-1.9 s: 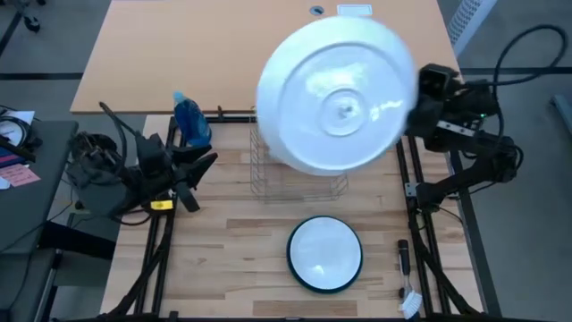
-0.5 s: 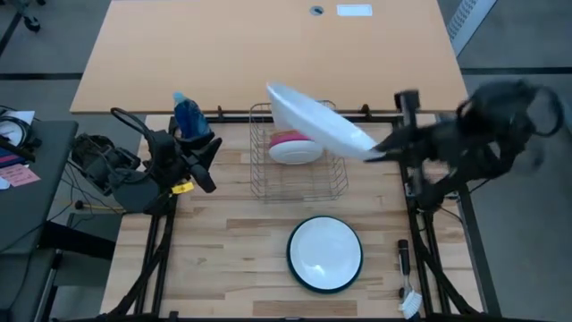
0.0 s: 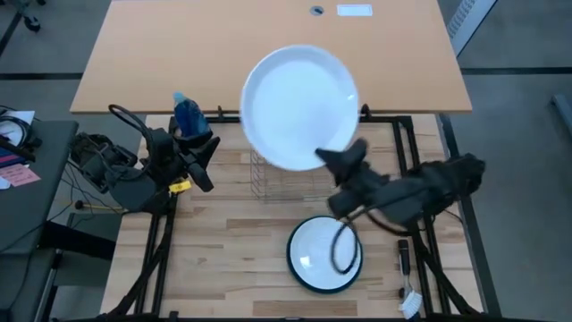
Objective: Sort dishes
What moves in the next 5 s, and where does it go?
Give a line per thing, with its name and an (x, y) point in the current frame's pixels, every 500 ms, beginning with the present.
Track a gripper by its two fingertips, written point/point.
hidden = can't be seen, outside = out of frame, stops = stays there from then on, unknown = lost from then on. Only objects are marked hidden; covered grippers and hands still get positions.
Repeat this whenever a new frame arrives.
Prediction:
large white plate: (299, 107) (321, 106) (374, 70) (377, 91) (323, 143) (300, 152) (294, 151) (293, 151) (294, 152) (294, 156) (293, 163)
wire dish rack: (298, 153) (298, 153) (298, 153) (298, 153) (298, 153) (298, 153) (298, 153) (298, 153) (298, 153) (298, 158) (299, 166)
left gripper: (220, 138)/(213, 131) (219, 128)/(211, 123) (221, 107)/(212, 105) (247, 89)/(240, 85) (249, 70)/(244, 65) (246, 93)/(241, 87) (233, 95)/(228, 91) (226, 94)/(221, 90) stops
right gripper: (316, 151)/(320, 157) (338, 148)/(342, 154) (392, 113)/(395, 122) (415, 114)/(406, 126) (364, 140)/(357, 151) (320, 144)/(314, 152) (309, 142)/(304, 149) (305, 141)/(301, 148) (305, 142)/(302, 150) (303, 148)/(300, 155) (301, 155)/(297, 162)

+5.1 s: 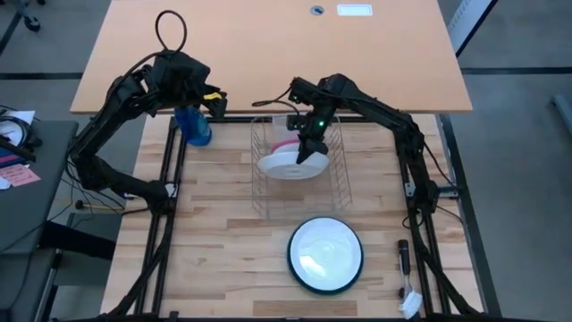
large white plate: (293, 165) (294, 168) (298, 169) (300, 171) stops
left gripper: (226, 94)/(220, 89) (226, 97)/(220, 91) (229, 102)/(223, 96) (230, 102)/(223, 96) (230, 102)/(223, 96) (231, 102)/(223, 97) (231, 102)/(223, 97) (231, 102)/(223, 97) (231, 102)/(223, 97) (232, 104)/(224, 99) (245, 143)/(239, 137)
right gripper: (300, 157)/(297, 164) (301, 160)/(297, 167) (302, 159)/(299, 166) (304, 162)/(300, 170) (305, 165)/(302, 173) (306, 164)/(303, 174) (306, 161)/(303, 174) (304, 158)/(301, 171) (304, 153)/(301, 167) (314, 144)/(311, 158) (330, 169)/(328, 182)

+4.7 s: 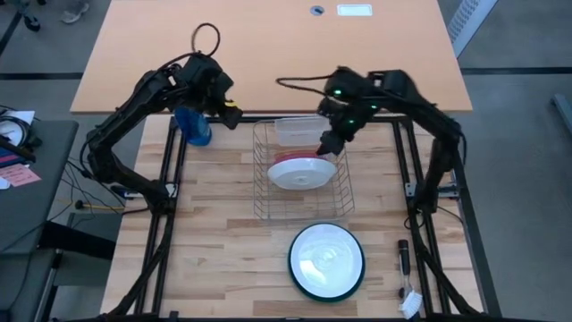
left gripper: (233, 106)/(225, 101) (252, 167)/(248, 161) (271, 229)/(271, 221) (288, 268)/(291, 258) (301, 273)/(306, 262) (307, 269)/(310, 261) stops
right gripper: (321, 140)/(317, 154) (336, 189)/(336, 201) (350, 237)/(354, 249) (354, 265)/(359, 276) (340, 263)/(345, 273) (350, 269)/(356, 278) (345, 266)/(350, 275) (343, 265)/(349, 273) (345, 265)/(352, 271) (346, 265)/(354, 268) (345, 262)/(352, 265)

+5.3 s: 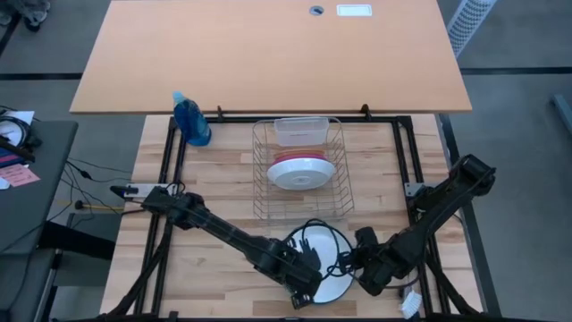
large white plate: (318, 264) (319, 264) (315, 243) (326, 180) (356, 113) (421, 112) (486, 111) (519, 104) (503, 91) (467, 74) (401, 54)
left gripper: (313, 274)/(316, 267) (298, 248)/(300, 240) (280, 197)/(278, 189) (248, 127)/(242, 121) (220, 70)/(212, 67) (241, 73)/(233, 70) (262, 76)/(254, 73) (276, 79)/(269, 76) (281, 83)/(273, 79) (281, 85)/(274, 80) (274, 84)/(268, 77)
right gripper: (345, 260)/(351, 263) (347, 255)/(352, 258) (346, 235)/(350, 238) (349, 178)/(353, 183) (363, 115)/(367, 122) (403, 94)/(403, 101) (443, 73)/(439, 80) (459, 55)/(455, 62) (439, 41)/(441, 47) (420, 33)/(425, 39) (402, 34)/(407, 40)

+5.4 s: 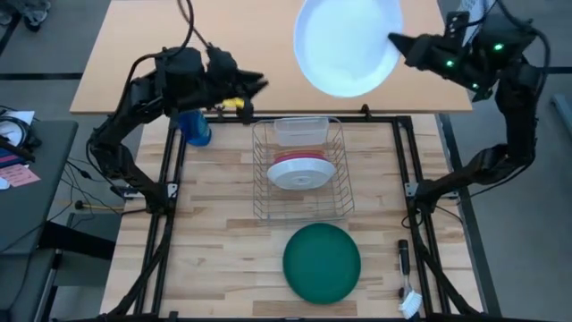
large white plate: (348, 38) (341, 83) (333, 108) (334, 118) (336, 123) (324, 138) (314, 151) (311, 157) (308, 160) (305, 159) (304, 185)
left gripper: (268, 82)/(264, 75) (293, 133)/(292, 113) (319, 160)/(317, 144) (326, 163)/(323, 153) (323, 162)/(321, 156) (304, 165)/(302, 160) (288, 167)/(287, 163) (287, 163)/(285, 158) (285, 158)/(285, 153) (287, 160)/(287, 155) (290, 187)/(289, 182)
right gripper: (388, 35)/(392, 40) (376, 72)/(380, 75) (362, 89)/(367, 91) (361, 96)/(366, 99) (367, 94)/(374, 98) (387, 87)/(393, 90) (401, 82)/(406, 84) (393, 87)/(397, 90) (387, 92)/(391, 95) (388, 96)/(392, 98) (389, 99)/(393, 101)

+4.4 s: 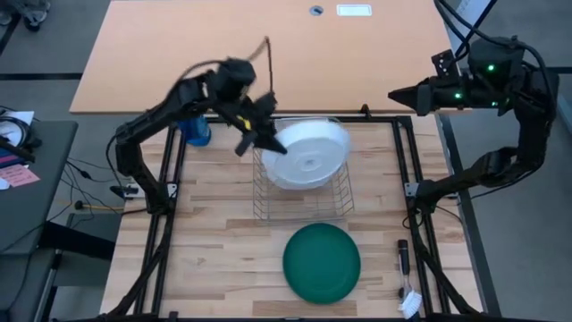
large white plate: (306, 152) (304, 186) stops
left gripper: (287, 153)/(286, 148) (290, 187)/(289, 182) (293, 185)/(292, 181) (292, 187)/(291, 183) (290, 190)/(290, 185) (291, 187)/(290, 176) (293, 183)/(293, 172) (294, 176)/(293, 167) (281, 168)/(280, 160) (268, 157)/(266, 148) (263, 147)/(261, 138)
right gripper: (388, 95)/(391, 98) (390, 99)/(393, 101) (388, 98)/(391, 101) (388, 97)/(392, 100) (389, 96)/(392, 98) (389, 96)/(392, 98) (389, 96)/(392, 98) (389, 98)/(392, 101) (381, 136)/(384, 141) (367, 196)/(370, 203) (351, 246)/(357, 252)

